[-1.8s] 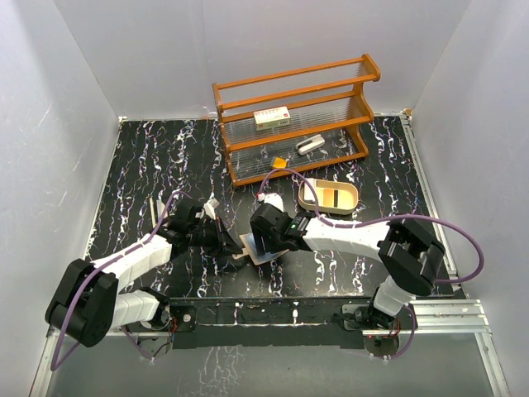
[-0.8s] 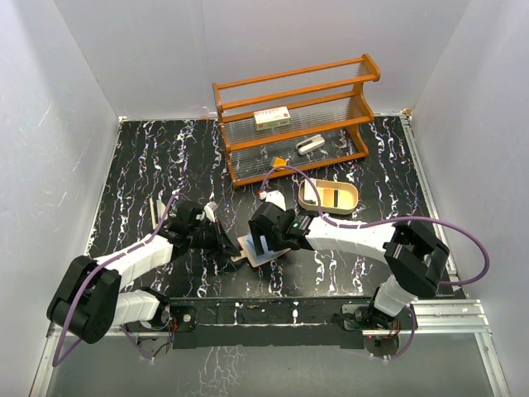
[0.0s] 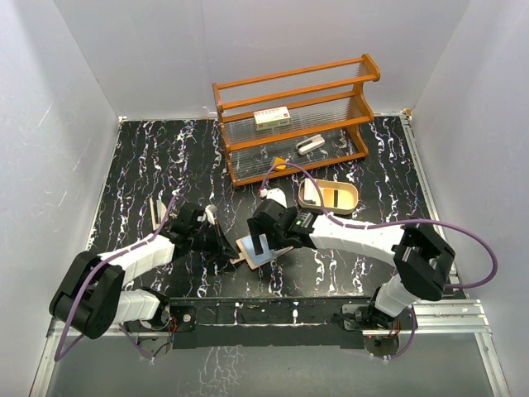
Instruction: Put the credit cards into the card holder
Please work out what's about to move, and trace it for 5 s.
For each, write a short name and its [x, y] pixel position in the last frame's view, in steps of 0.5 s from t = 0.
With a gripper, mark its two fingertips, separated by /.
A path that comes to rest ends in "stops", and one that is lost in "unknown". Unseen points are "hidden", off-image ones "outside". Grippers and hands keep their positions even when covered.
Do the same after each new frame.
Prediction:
robot's left gripper: [238, 257]/[239, 256] [233, 257]/[235, 256] [221, 241]/[232, 237] [215, 232]/[238, 226] [217, 236]/[240, 231] [217, 236]/[240, 232] stops
robot's right gripper: [258, 247]/[287, 238] [256, 245]/[281, 237] [271, 214]/[296, 212] [299, 190]/[330, 192] [315, 184]/[336, 186] [300, 189]/[324, 192] [296, 187]/[320, 190] [296, 189]/[316, 191] [300, 187]/[314, 189] [303, 188]/[313, 189] [305, 187]/[314, 188]

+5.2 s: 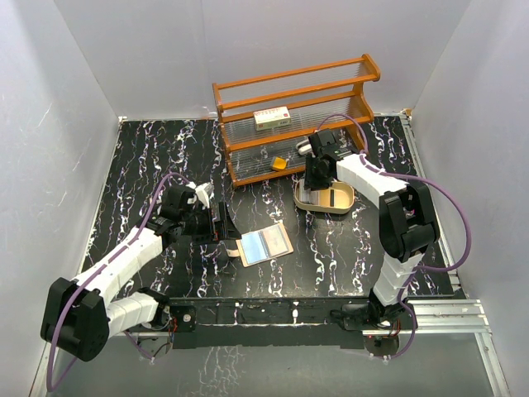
oval tan tray: [324, 197] [324, 197] [323, 197] [322, 196] [319, 195] [313, 195] [304, 198] [297, 204] stops
grey credit card with black stripe: hidden hidden [317, 195] [317, 195] [313, 194] [307, 194] [298, 197] [291, 203] [288, 206] stops
stack of credit cards: [308, 194] [310, 194] [312, 195] [311, 195] [307, 193] [300, 193] [292, 196] [285, 203] [282, 207] stops
robot's left gripper: [218, 240]/[241, 236] [218, 241]/[241, 236] [218, 241]/[241, 236] [218, 242]/[241, 237] [221, 242]/[243, 236] [231, 225]/[245, 220] [242, 214]/[250, 209] [246, 211]/[252, 207] [251, 212]/[256, 209] [258, 213]/[262, 210] [263, 213]/[267, 210]
robot's right gripper: [306, 188]/[312, 188] [308, 188]/[311, 188] [312, 184]/[317, 184] [299, 187]/[326, 190] [299, 191]/[318, 193] [298, 194]/[313, 194] [292, 203]/[306, 202] [290, 213]/[306, 211] [306, 204]/[309, 204] [295, 204]/[297, 204] [284, 205]/[286, 205]

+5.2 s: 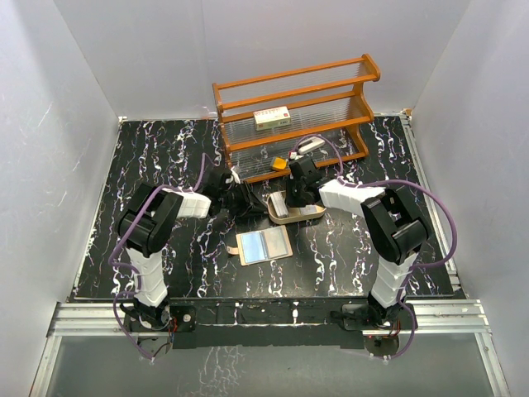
robot's left gripper: [264, 212]/[267, 209] [264, 212]/[268, 209] [260, 211]/[265, 207] [242, 211]/[256, 204] [217, 240]/[236, 233] [220, 248]/[237, 241] [220, 249]/[237, 242] [221, 250]/[236, 243] [221, 251]/[236, 244] [221, 252]/[235, 246] [221, 256]/[235, 249]
robot's right gripper: [284, 205]/[286, 205] [291, 209]/[294, 209] [293, 200]/[299, 199] [273, 194]/[296, 192] [269, 201]/[292, 199] [267, 205]/[288, 203] [271, 204]/[285, 203] [276, 199]/[284, 198] [280, 199]/[288, 198] [267, 201]/[289, 199] [270, 204]/[284, 204]

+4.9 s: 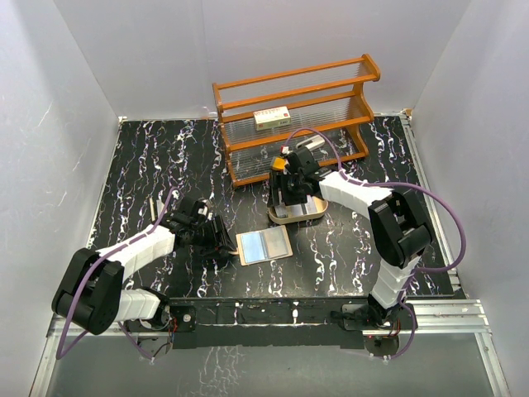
oval tan tray: [298, 207] [295, 207] [293, 207] [292, 207] [287, 207] stops
grey credit card with black stripe: [282, 207] [281, 207] [281, 207] [282, 206] [285, 206] [287, 204] [295, 204] [282, 236] [272, 251] stops
stack of credit cards: [280, 208] [278, 208] [277, 208] [274, 208] [269, 208] stops
robot's left gripper: [221, 256]/[235, 249] [222, 255]/[236, 248] [222, 255]/[235, 249] [222, 255]/[235, 249] [222, 255]/[235, 249] [225, 249]/[238, 243] [230, 244]/[232, 243] [228, 254]/[230, 254] [226, 246]/[235, 242] [230, 251]/[234, 249] [232, 256]/[234, 255]
robot's right gripper: [269, 205]/[285, 204] [273, 204]/[282, 203] [273, 203]/[284, 202] [276, 202]/[280, 202] [278, 202]/[280, 202] [282, 199]/[284, 199] [290, 203]/[292, 202] [277, 240]/[279, 239] [270, 245]/[272, 245] stops

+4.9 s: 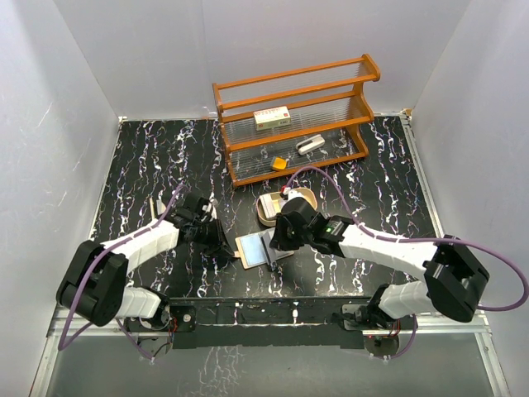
grey credit card with black stripe: [273, 250] [270, 250] [267, 251] stops
robot's left gripper: [232, 254]/[233, 254] [225, 258]/[226, 258] [222, 244]/[231, 241] [230, 250]/[232, 249] stops

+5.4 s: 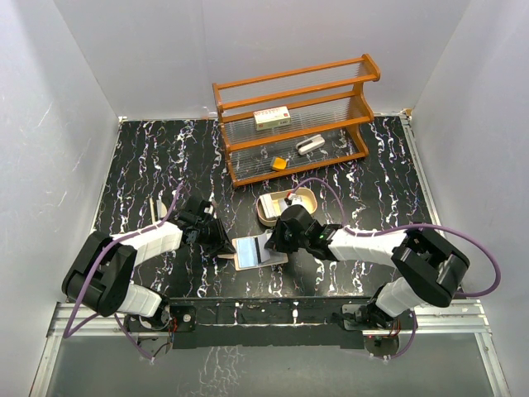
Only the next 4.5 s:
tan card holder with clear sleeves: [260, 251] [261, 251] [266, 252] [270, 253] stops
grey credit card with black stripe: [266, 249] [267, 250] [273, 252] [279, 255] [278, 255] [276, 255] [276, 253] [278, 252] [281, 254] [282, 256]
robot's left gripper: [232, 252]/[235, 251] [235, 252]/[237, 251] [235, 252]/[237, 251] [243, 250]/[245, 250] stops
robot's right gripper: [266, 245]/[268, 246] [268, 247]/[269, 247] [269, 249]/[270, 249] [277, 251]/[279, 251] [277, 250]/[279, 250] [276, 252]/[278, 252] [275, 249]/[277, 249] [277, 248]/[279, 248] [281, 250]/[282, 250] [279, 251]/[281, 252]

